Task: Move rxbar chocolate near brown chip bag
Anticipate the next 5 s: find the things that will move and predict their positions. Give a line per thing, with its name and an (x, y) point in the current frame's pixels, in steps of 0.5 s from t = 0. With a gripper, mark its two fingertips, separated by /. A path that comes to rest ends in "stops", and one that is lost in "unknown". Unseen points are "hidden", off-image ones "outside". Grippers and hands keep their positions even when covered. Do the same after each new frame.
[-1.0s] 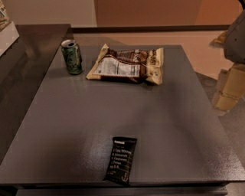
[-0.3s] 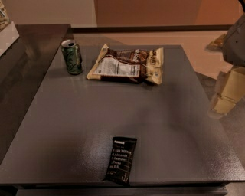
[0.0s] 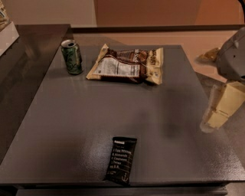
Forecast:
black rxbar chocolate bar: (121, 160) (121, 160) (121, 160) (121, 160) (121, 160) (121, 160) (121, 160) (120, 159) (119, 156) (123, 137) (132, 117)
robot gripper with beige fingers: (196, 60)/(205, 130) (172, 80)/(182, 154) (150, 98)/(157, 175) (138, 104)/(143, 182) (131, 110)/(136, 189) (125, 115)/(132, 194) (120, 122)/(128, 193) (117, 129)/(123, 186) (116, 136)/(119, 174) (121, 127)/(123, 148) (131, 114)/(132, 121)

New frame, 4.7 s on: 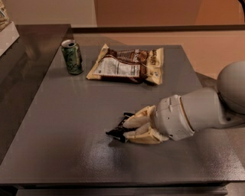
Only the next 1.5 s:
black rxbar chocolate bar: (124, 128) (136, 111) (143, 96) (144, 87)
robot gripper with beige fingers: (124, 125)/(125, 135) (134, 109)/(135, 114) (140, 94)/(141, 97) (140, 83)/(142, 86)

